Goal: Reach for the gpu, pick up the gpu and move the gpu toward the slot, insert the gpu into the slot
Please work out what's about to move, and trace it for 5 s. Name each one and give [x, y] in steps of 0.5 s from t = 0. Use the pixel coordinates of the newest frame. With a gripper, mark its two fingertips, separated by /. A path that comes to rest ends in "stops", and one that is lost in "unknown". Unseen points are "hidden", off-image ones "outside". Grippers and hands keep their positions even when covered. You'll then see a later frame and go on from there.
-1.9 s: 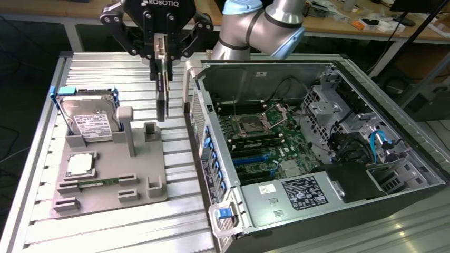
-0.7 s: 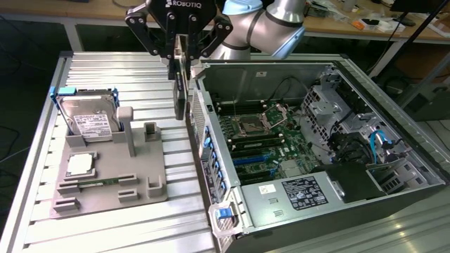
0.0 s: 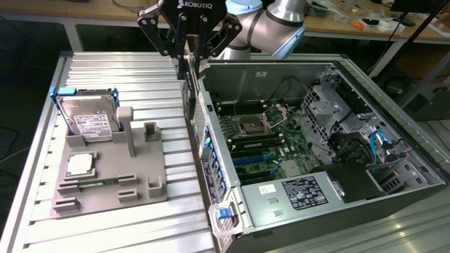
graphics card: [190, 83] [198, 83] [206, 82] [214, 82] [222, 81] [230, 81] [237, 81] [245, 80] [252, 80] [260, 80] [269, 80]
gripper: [196, 76]/[185, 77] [204, 76]/[193, 76] [211, 76]/[201, 76] [218, 76]/[208, 76] [225, 76]/[215, 76] [233, 76]/[223, 76] [242, 75]/[233, 76] [249, 75]/[240, 76] [256, 75]/[247, 76] [265, 75]/[257, 76] [275, 75]/[267, 75]

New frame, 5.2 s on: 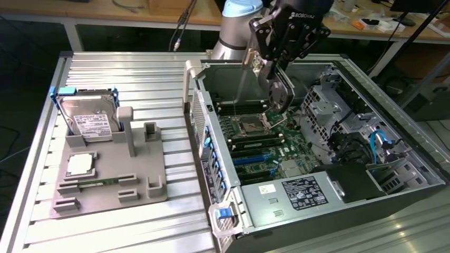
graphics card: [272, 79] [283, 79] [291, 78] stops
gripper: [279, 75]/[271, 75] [288, 75]/[280, 75] [297, 75]/[289, 75] [301, 75]/[294, 75] stops

